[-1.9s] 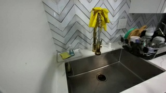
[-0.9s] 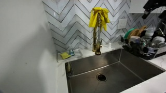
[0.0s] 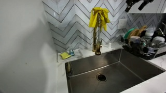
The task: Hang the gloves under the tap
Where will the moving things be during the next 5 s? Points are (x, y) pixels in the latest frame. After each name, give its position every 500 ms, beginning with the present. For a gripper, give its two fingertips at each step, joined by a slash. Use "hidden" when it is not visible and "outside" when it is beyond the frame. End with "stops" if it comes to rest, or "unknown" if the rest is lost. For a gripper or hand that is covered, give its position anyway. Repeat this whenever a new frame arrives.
yellow rubber glove: (100, 14) (100, 14) (100, 14) (100, 14) (100, 14) (100, 15) (100, 15) (99, 14) (99, 8) (101, 3) (109, 0)
gripper: (139, 9)/(127, 11) (123, 7)/(113, 9) (110, 4)/(102, 7) (108, 4)/(101, 8) (107, 2)/(99, 6) (102, 5)/(95, 9) (100, 8)/(95, 12) (97, 9)/(96, 10) (100, 4)/(99, 5) outside outside

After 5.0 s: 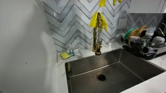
yellow rubber glove: (109, 0) (112, 0) (119, 0) (124, 3) (126, 13) (121, 23) (117, 26) (113, 29) (107, 31) (104, 34) (103, 36)
gripper: outside outside outside outside (128, 8)/(127, 8) (120, 19)/(120, 19) (117, 22)/(116, 22) (113, 24)/(113, 25) (107, 26)/(106, 26) (104, 29)/(104, 29) (102, 31)/(102, 31)

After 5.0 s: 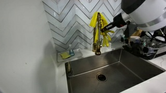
yellow rubber glove: (103, 36) (102, 36) (98, 30) (99, 32) (99, 37) (99, 40) (96, 39) (96, 42) (95, 43) stops
gripper: (102, 31)/(102, 31) (100, 31)/(100, 31) (99, 24)/(99, 24) (99, 26)/(99, 26) (98, 31)/(98, 31) (99, 34)/(99, 35) (96, 33)/(96, 33) (96, 38)/(96, 38) (98, 36)/(94, 38) (101, 39)/(96, 42) (104, 42)/(99, 44)

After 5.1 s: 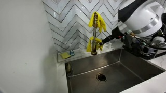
gripper: (105, 42)/(100, 45) (109, 42)/(104, 46) (115, 38)/(110, 41) (115, 30)/(112, 32) (116, 26)/(113, 28) (118, 21)/(114, 22) (118, 14)/(112, 14) (117, 15)/(111, 15) (111, 19)/(106, 19) (105, 21)/(102, 21) (101, 22)/(101, 22)

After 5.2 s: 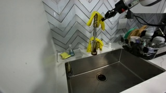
yellow rubber glove: (97, 20) (101, 14) (106, 7) (114, 5) (121, 10) (119, 20) (111, 27) (104, 27) (100, 26) (97, 28) (97, 28)
gripper: (103, 20)/(103, 20) (108, 11)/(107, 11) (113, 2)/(113, 2) outside outside (123, 13)/(123, 13) (115, 21)/(115, 21) (107, 20)/(107, 20) (102, 20)/(102, 20) (100, 24)/(100, 23) (99, 20)/(98, 20)

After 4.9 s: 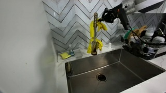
yellow rubber glove: (97, 27) (95, 29) (95, 31) (95, 30) (95, 30) (97, 34) (100, 38) (99, 40) (99, 41) (98, 43) (97, 45)
gripper: (99, 21)/(99, 21) (97, 22)/(97, 22) (97, 27)/(97, 26) (97, 23)/(96, 23) (96, 26)/(96, 26) (101, 31)/(101, 31) (103, 34)/(103, 34) (102, 36)/(102, 36) (101, 37)/(101, 37) (103, 38)/(99, 35) (106, 37)/(100, 34)

